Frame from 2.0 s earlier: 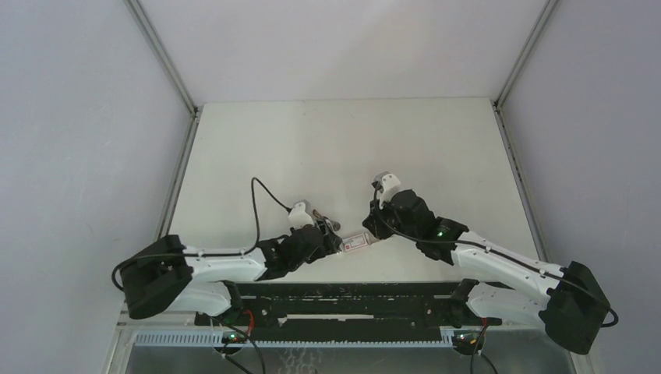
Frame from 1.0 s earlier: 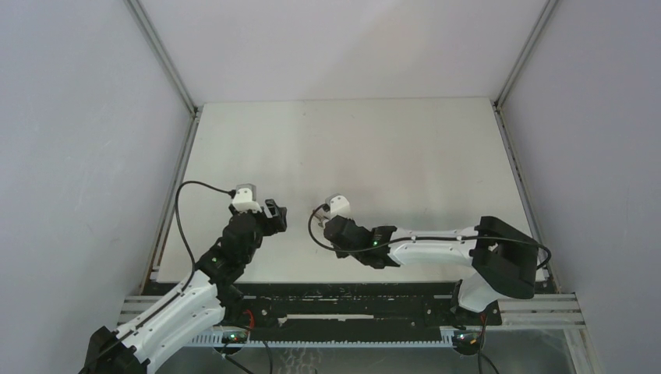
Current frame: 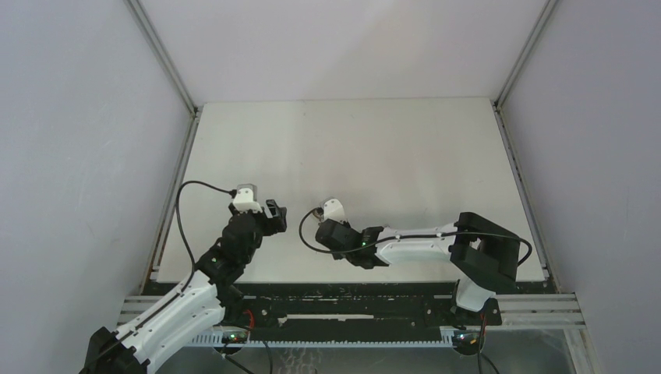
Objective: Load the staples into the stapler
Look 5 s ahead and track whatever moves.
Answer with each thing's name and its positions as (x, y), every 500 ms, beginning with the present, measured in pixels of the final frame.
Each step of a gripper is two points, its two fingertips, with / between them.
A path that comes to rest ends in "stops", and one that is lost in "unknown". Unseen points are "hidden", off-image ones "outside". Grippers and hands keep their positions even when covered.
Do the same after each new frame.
robot's left gripper: (261, 209)/(284, 208) (261, 209)/(284, 208) (261, 209)/(283, 208) (261, 210)/(284, 208) (265, 208)/(288, 208) (308, 222)/(323, 230) (318, 221)/(332, 229) (323, 218)/(337, 226) (327, 219)/(340, 227) (336, 226)/(346, 234) (323, 216)/(336, 224)
robot's right gripper: (334, 243)/(336, 242) (334, 244)/(337, 242) (334, 244)/(337, 242) (333, 244)/(338, 242) (333, 240)/(341, 236) (348, 248)/(358, 243) (336, 259)/(344, 255) (335, 260)/(343, 257) (334, 258)/(341, 255) (335, 254)/(341, 252) (337, 260)/(347, 254)

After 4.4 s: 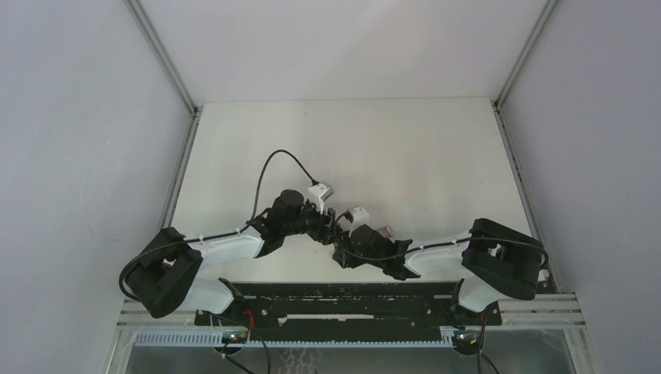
robot's left gripper: (335, 225)/(345, 233) (328, 221)/(340, 229) (291, 213)/(309, 213) (290, 220)/(308, 218) (294, 222)/(312, 219) (301, 225)/(315, 221) (317, 235)/(328, 231) (326, 237)/(332, 234) (329, 235)/(332, 233) (334, 247)/(336, 249) (335, 254)/(337, 257)
robot's right gripper: (335, 254)/(341, 252) (336, 260)/(346, 255) (330, 245)/(343, 237) (331, 246)/(341, 240) (332, 246)/(338, 241) (331, 241)/(337, 237) (331, 242)/(336, 237) (325, 245)/(329, 239) (324, 252)/(337, 233) (332, 260)/(338, 243) (330, 269)/(333, 258)

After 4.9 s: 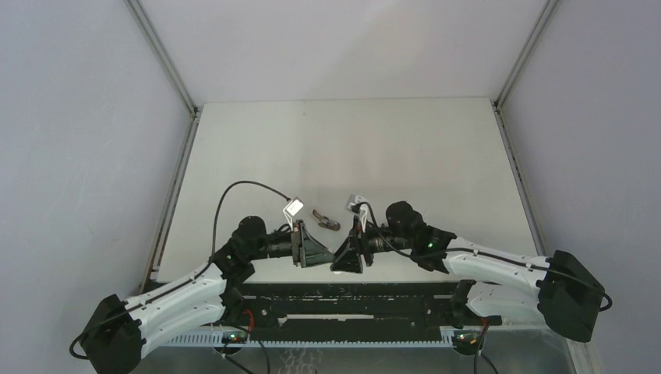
white stapler: hidden hidden (334, 254) (334, 254) (321, 239) (308, 228) (300, 232) (292, 235) stops
robot's left gripper: (335, 254)/(337, 257) (334, 256)/(336, 258) (337, 249)/(338, 253) (339, 247)/(340, 252) (339, 244)/(340, 248) (293, 225)/(299, 223) (290, 231)/(296, 229) (280, 222)/(296, 219) (300, 210)/(315, 211) (311, 209)/(320, 209) (312, 210)/(319, 211)
robot's right gripper: (330, 269)/(333, 257) (329, 272)/(333, 258) (337, 271)/(338, 256) (331, 272)/(331, 267) (336, 266)/(339, 250) (355, 245)/(371, 234) (360, 244)/(378, 234) (362, 240)/(380, 230) (362, 240)/(380, 229) (356, 237)/(372, 230) (336, 225)/(349, 221)

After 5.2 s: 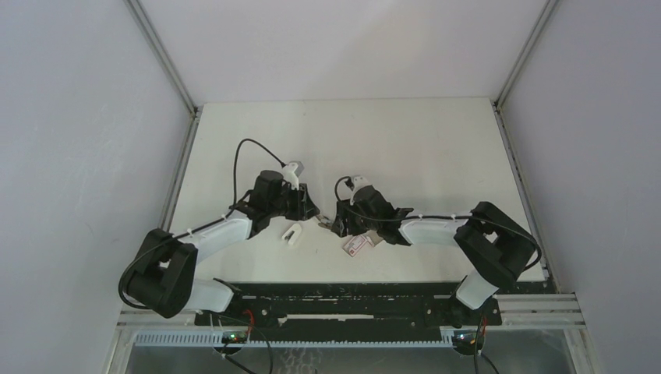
grey-brown stapler: (326, 221) (326, 222) hidden hidden hidden hidden (321, 237) (324, 237) stops
robot's left gripper: (313, 210)/(319, 211) (317, 211)/(323, 213) (323, 220)/(328, 221) (289, 202)/(304, 202) (282, 200)/(298, 200) (282, 201)/(298, 200) (296, 216)/(308, 214) (317, 229)/(323, 228) (323, 233)/(328, 232) stops
robot's right gripper: (332, 228)/(344, 224) (329, 229)/(339, 226) (328, 227)/(342, 222) (325, 230)/(340, 215) (326, 235)/(335, 221) (329, 230)/(332, 225) (328, 244)/(331, 239) (329, 242)/(332, 237) (329, 242)/(332, 237) (328, 242)/(331, 237) (328, 248)/(341, 226)

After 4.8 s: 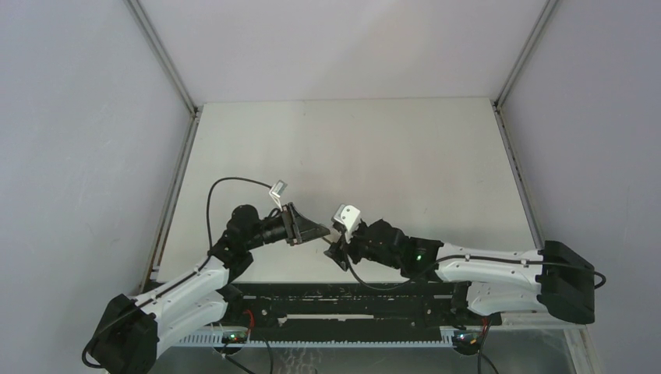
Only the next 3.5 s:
grey-brown stapler: (327, 237) (327, 247) (329, 247) (331, 246) (322, 235) (301, 215) stops
robot's left gripper: (327, 231)/(329, 231) (332, 244)/(334, 247) (334, 246)/(335, 249) (334, 245)/(335, 249) (327, 230)/(330, 232) (296, 210)/(303, 208) (290, 208)/(305, 205) (269, 187)/(289, 181)
robot's right gripper: (325, 250)/(338, 230) (333, 254)/(341, 233) (330, 272)/(332, 255) (331, 265)/(332, 259) (340, 250)/(350, 232) (361, 233)/(383, 221) (367, 232)/(390, 221) (374, 215)/(399, 208)

